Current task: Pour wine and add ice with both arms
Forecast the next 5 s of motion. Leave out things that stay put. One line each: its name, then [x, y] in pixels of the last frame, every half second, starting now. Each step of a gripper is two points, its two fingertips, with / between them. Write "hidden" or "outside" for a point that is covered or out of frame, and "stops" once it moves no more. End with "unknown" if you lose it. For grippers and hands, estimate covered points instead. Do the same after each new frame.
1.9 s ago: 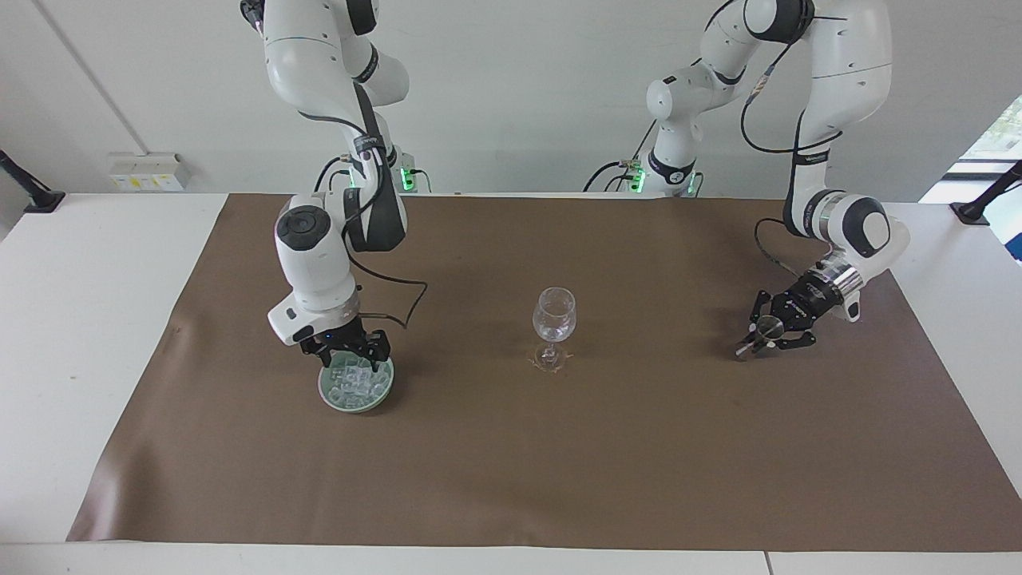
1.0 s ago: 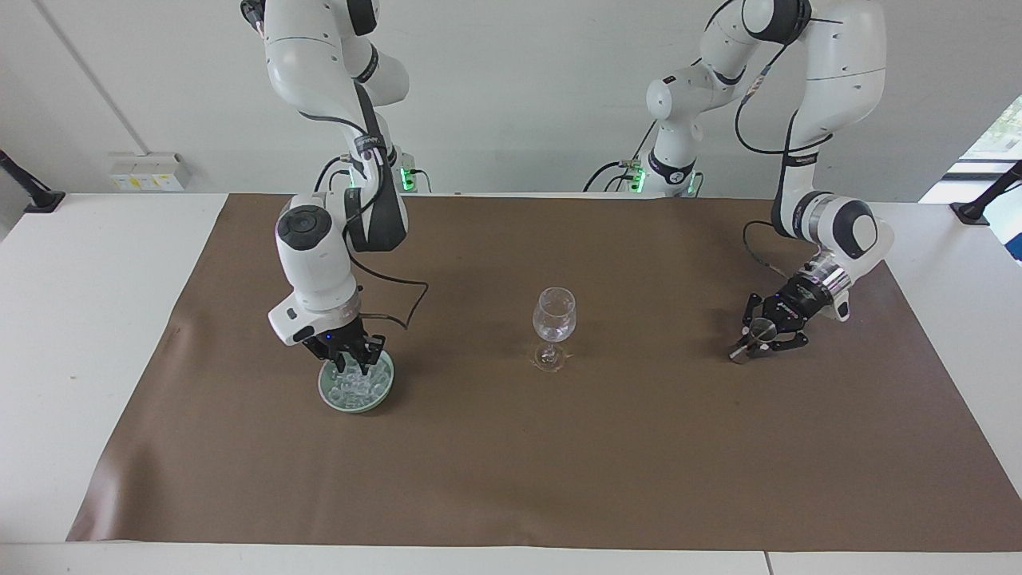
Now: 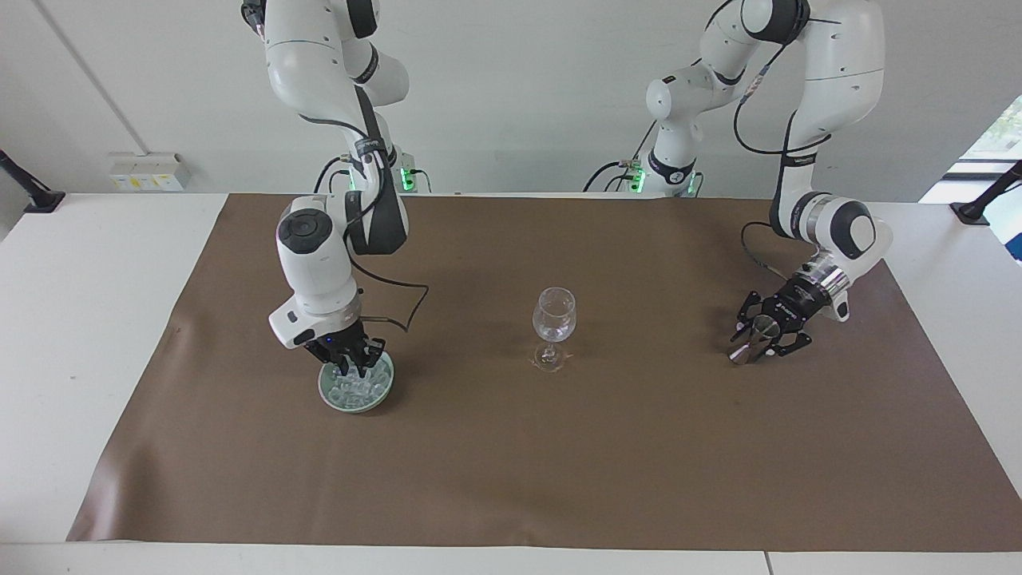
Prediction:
clear ice cube: [355, 372] [353, 375] [364, 342] [461, 324] [511, 310] [541, 286] [545, 284] [548, 291] [554, 294] [556, 297] [555, 307]
robot's left gripper: [757, 361]/[735, 342] [770, 362]/[735, 330] [789, 352]/[764, 320] [836, 337]/[820, 307] [858, 316]/[867, 298] [849, 295]/[891, 289] [811, 248]/[866, 249] [783, 205]/[840, 210] stops
robot's right gripper: [346, 372]/[362, 374] [346, 373]/[358, 374] [356, 339]/[369, 341] [470, 315]/[482, 318] [524, 300]/[536, 303] [541, 279]/[554, 280] [540, 281]/[552, 283] [543, 292]/[556, 293] [549, 293]/[562, 294] stops

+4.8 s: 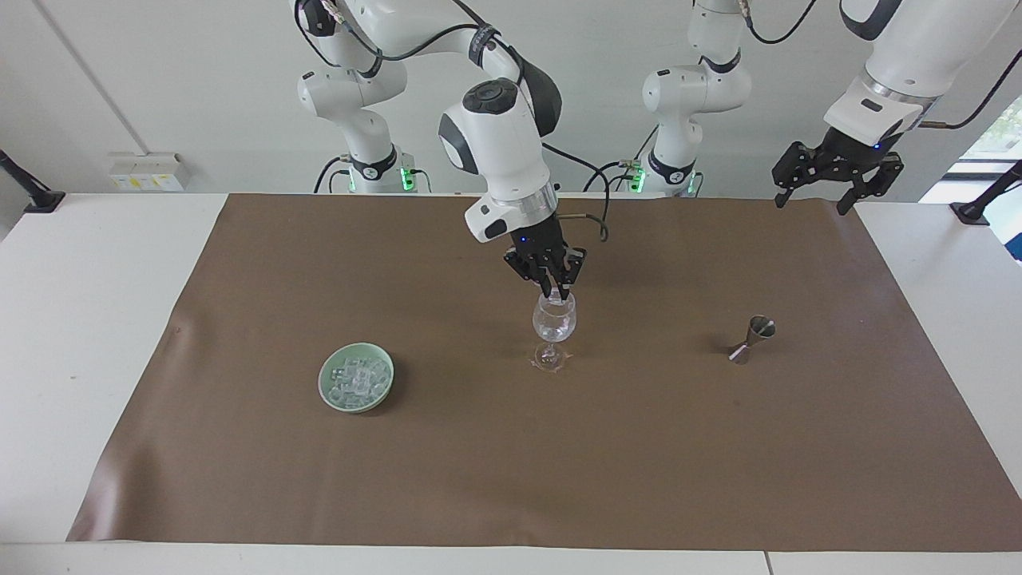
clear ice cube: [556, 297] [554, 329] stops
robot's right gripper: [547, 295]/[566, 297] [544, 295]/[564, 297] [436, 255]/[468, 257] [295, 225]/[343, 225] [262, 220]/[315, 220] [241, 219]/[295, 220] [215, 216]/[270, 216] [215, 215]/[271, 215] [215, 209]/[270, 210] [213, 200]/[269, 200] [210, 197]/[267, 197]

